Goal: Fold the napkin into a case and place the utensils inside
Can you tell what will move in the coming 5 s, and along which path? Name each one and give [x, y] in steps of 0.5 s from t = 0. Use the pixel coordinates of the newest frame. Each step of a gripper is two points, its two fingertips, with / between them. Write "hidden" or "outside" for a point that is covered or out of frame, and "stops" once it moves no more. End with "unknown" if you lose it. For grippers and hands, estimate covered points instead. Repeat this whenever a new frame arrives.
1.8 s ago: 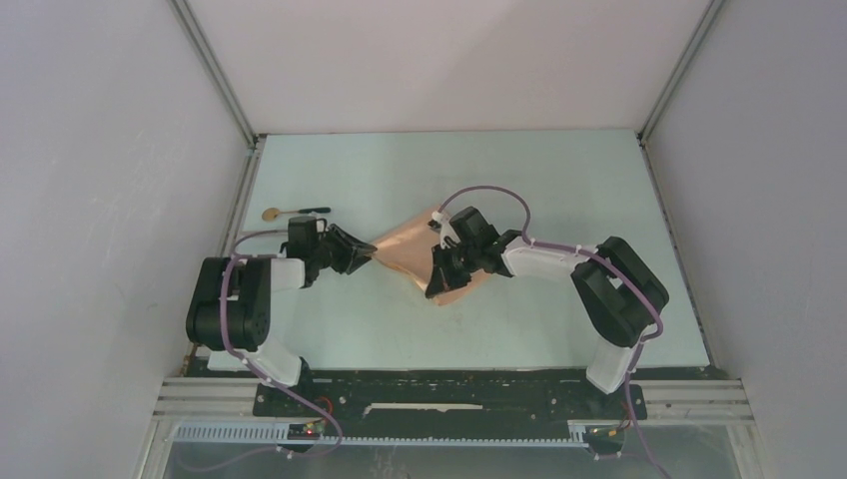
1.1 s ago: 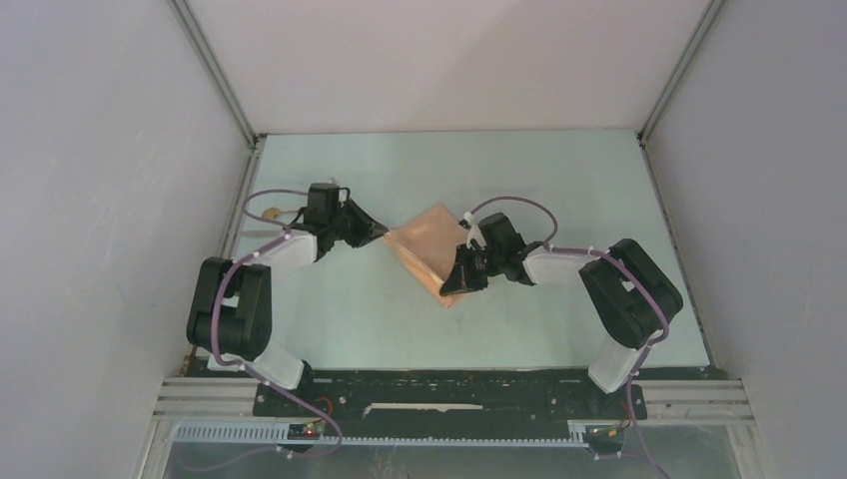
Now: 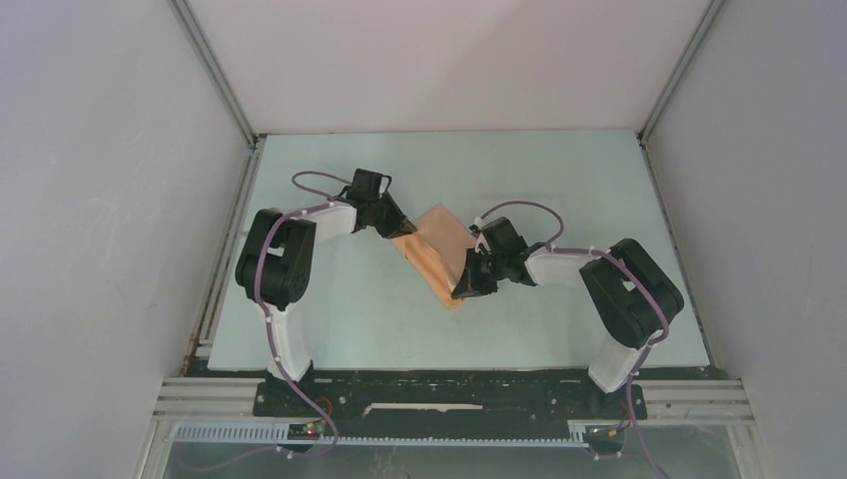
robot's left gripper: [414, 230]/[415, 229] [416, 230]/[417, 230] [418, 231]/[419, 230] [419, 231]/[419, 231] [419, 231]/[420, 231] [420, 231]/[425, 226] [420, 211]/[432, 200] [418, 222]/[418, 222] [412, 229]/[412, 229] stops
robot's right gripper: [455, 295]/[455, 295] [454, 296]/[454, 296] [454, 296]/[454, 296] [453, 281]/[470, 280] [448, 277]/[464, 275] [463, 284]/[463, 284] [466, 283]/[466, 283] [466, 283]/[466, 283] [466, 278]/[466, 278] [462, 269]/[477, 266] [395, 256]/[409, 259]

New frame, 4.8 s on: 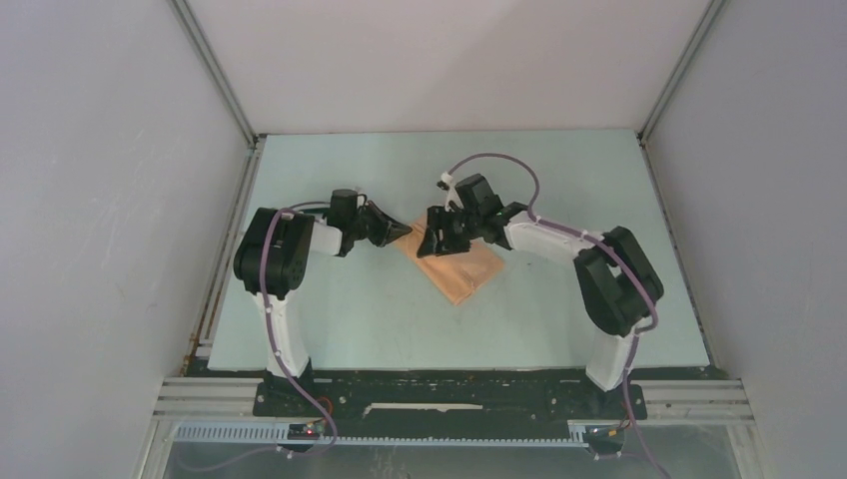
robot's left gripper: [410, 228]/[410, 228] [410, 228]/[410, 228] [411, 228]/[411, 228] [411, 228]/[411, 228] [411, 217]/[417, 207] [423, 217]/[424, 216] [424, 221]/[424, 220] [410, 194]/[422, 181] [417, 282]/[433, 274] [422, 281]/[431, 275] [437, 263]/[441, 258]
robot's right gripper: [419, 255]/[435, 254] [392, 257]/[406, 262] [409, 273]/[423, 280] [434, 292]/[448, 300] [437, 274]/[452, 279] [435, 271]/[450, 279] [447, 271]/[463, 281] [481, 241]/[506, 245] [491, 256]/[507, 263] [489, 259]/[504, 267] [489, 259]/[499, 265]

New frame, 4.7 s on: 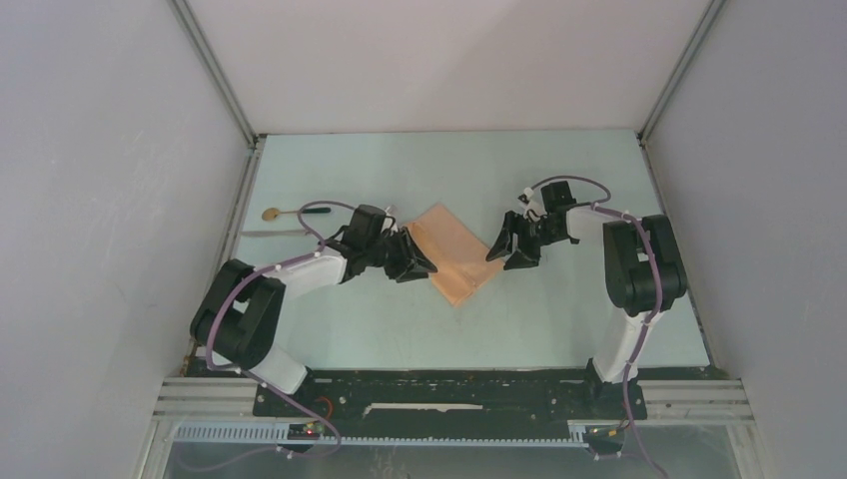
peach cloth napkin: [449, 254] [448, 254] [442, 254] [434, 257] [433, 258] [433, 260] [434, 265] stops
robot's left gripper: [429, 274]/[435, 269] [436, 268]/[441, 264] [436, 268]/[438, 267] [435, 268]/[437, 267] [409, 272]/[423, 260] [422, 239]/[441, 228] [425, 248]/[435, 244] [417, 259]/[419, 258] stops
robot's right gripper: [489, 258]/[505, 266] [490, 258]/[497, 261] [474, 255]/[474, 255] [443, 281]/[443, 281] [442, 292]/[442, 292] [440, 291]/[440, 291] [441, 294]/[441, 294] [439, 303]/[442, 303] [414, 233]/[429, 232] [416, 230]/[426, 230] [420, 230]/[421, 230]

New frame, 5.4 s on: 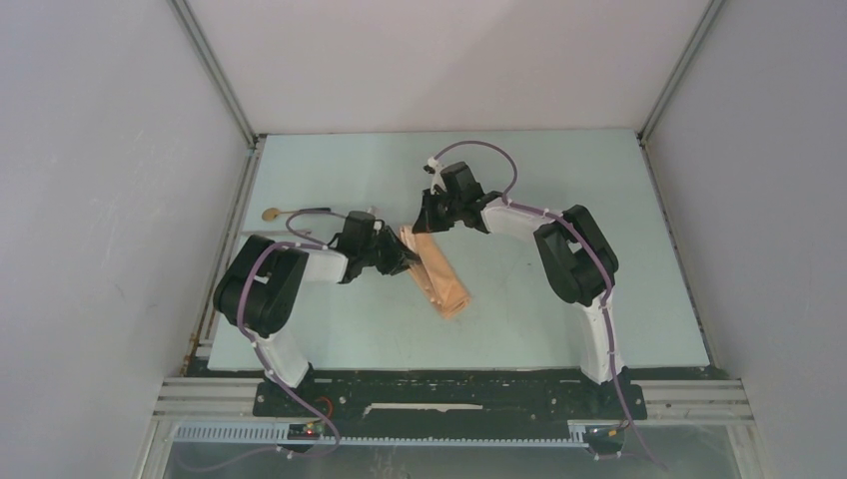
robot's left gripper: [416, 262]/[420, 258] [390, 246]/[398, 236] [396, 236]/[399, 231] stops

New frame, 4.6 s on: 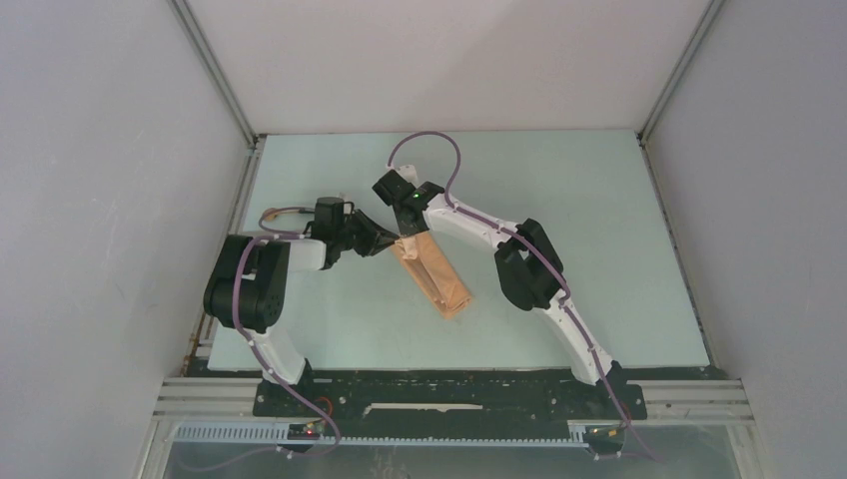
robot's right gripper: [416, 229]/[418, 228] [412, 232]/[412, 232] [405, 236]/[405, 236] [403, 244]/[407, 244] [393, 236]/[401, 237] [391, 239]/[400, 238] [388, 244]/[397, 242] [388, 243]/[396, 242] [389, 244]/[396, 242] [392, 241]/[392, 241] [398, 236]/[398, 236]

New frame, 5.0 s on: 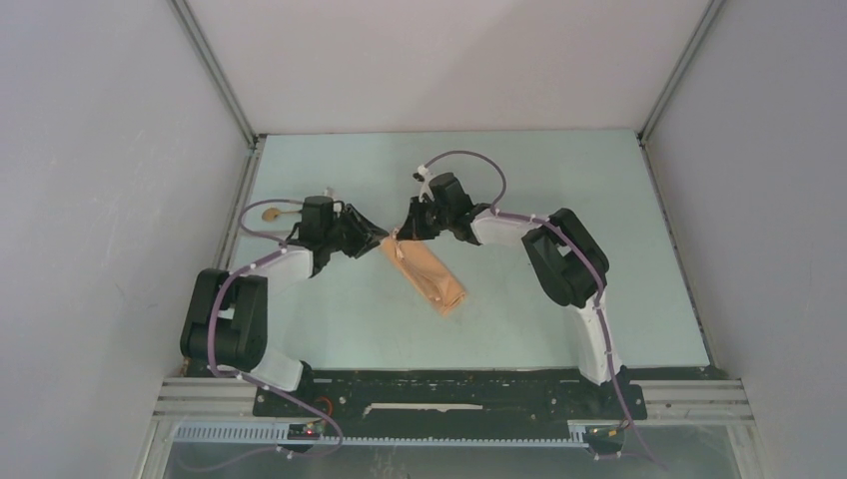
robot's left gripper: [380, 242]/[387, 234] [391, 249]/[399, 246] [392, 246]/[400, 244] [392, 248]/[397, 247] [392, 249]/[396, 248] [394, 249]/[394, 249] [388, 249]/[388, 249] [390, 249]/[390, 249] [389, 244]/[389, 244] [385, 249]/[385, 249] [383, 254]/[383, 254]
robot's right gripper: [400, 235]/[400, 235] [406, 234]/[406, 234] [406, 234]/[406, 234] [406, 234]/[406, 234] [405, 235]/[405, 235] [404, 235]/[404, 235] [398, 237]/[398, 237] [396, 250]/[396, 250] [389, 251]/[389, 251] stops

